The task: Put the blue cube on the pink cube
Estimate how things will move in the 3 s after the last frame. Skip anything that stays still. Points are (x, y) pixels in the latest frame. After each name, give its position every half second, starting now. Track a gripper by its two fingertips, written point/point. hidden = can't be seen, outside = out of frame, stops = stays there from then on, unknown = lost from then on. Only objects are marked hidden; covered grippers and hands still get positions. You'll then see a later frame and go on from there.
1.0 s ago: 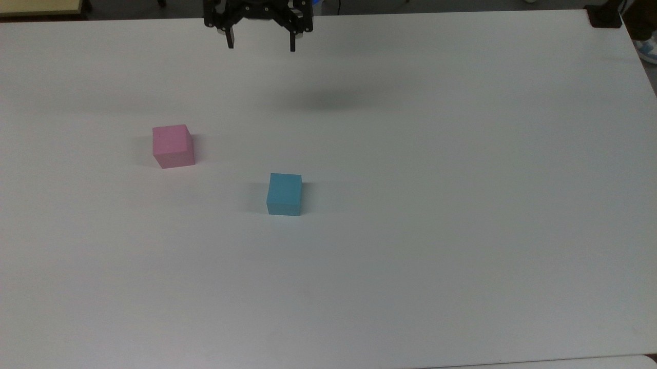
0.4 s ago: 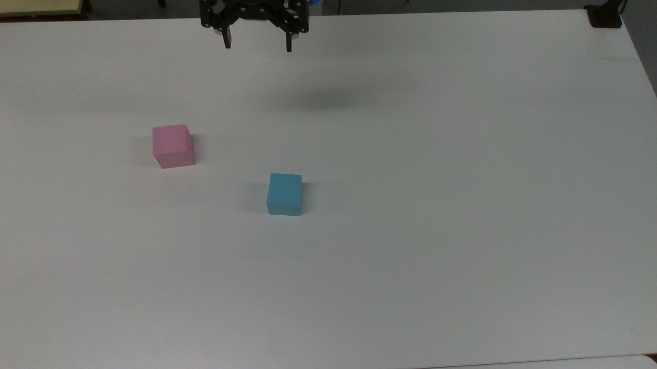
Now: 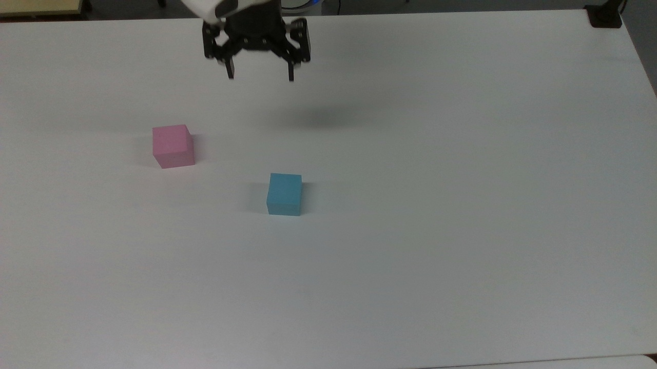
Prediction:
blue cube: (284, 194) (284, 194) (284, 194) (277, 191) (237, 174) (184, 146) (160, 134)
pink cube: (174, 147) (174, 147) (174, 147) (174, 147) (171, 146) (164, 145) (159, 144)
gripper: (235, 77)/(289, 79) (255, 144)/(305, 144) (262, 187)/(308, 186) (279, 196)/(306, 196) (212, 166)/(242, 165) (159, 137)/(188, 136) (136, 133)/(181, 131)

